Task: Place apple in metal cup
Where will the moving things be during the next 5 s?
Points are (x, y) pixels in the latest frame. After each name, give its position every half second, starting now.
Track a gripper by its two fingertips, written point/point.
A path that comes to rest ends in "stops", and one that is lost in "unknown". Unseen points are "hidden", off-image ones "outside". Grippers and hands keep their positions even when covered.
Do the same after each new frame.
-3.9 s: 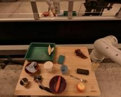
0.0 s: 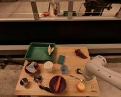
red-yellow apple: (81, 87) (81, 87) (81, 87) (80, 87) (79, 86) (78, 86) (77, 85) (77, 85) (76, 85) (75, 84) (73, 84)
robot's right gripper: (86, 85)/(78, 71) (85, 86)/(77, 72) (84, 87)/(76, 73) (84, 87)/(75, 74) (84, 88)/(75, 75) (84, 88)/(75, 75) (84, 87)/(75, 75) (82, 87)/(74, 75) (81, 87)/(72, 75) (80, 86)/(73, 75) (77, 83)/(74, 77)

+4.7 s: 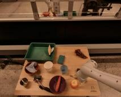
red-yellow apple: (74, 84) (72, 84) (72, 84) (72, 84) (72, 84) (72, 84) (72, 84) (72, 84) (73, 83) (75, 81) (72, 80)
robot's right gripper: (79, 85)/(73, 76) (77, 80)/(75, 78) (77, 82)/(74, 77) (81, 85)/(72, 73) (82, 86)/(73, 74) (80, 88)/(70, 77) (78, 89)/(68, 78) (74, 87)/(68, 81) (72, 85)/(69, 82) (76, 81)/(74, 79) (76, 78)/(74, 76)

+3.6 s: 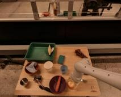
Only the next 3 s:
red-yellow apple: (71, 84) (74, 82) (76, 80) (72, 80) (68, 80) (63, 79) (61, 79)
robot's right gripper: (73, 87)/(68, 81) (72, 84)/(70, 82) (76, 81)/(74, 78) (75, 79)/(72, 75) (70, 81)/(65, 78) (68, 80)/(62, 76) (60, 78)/(59, 78)

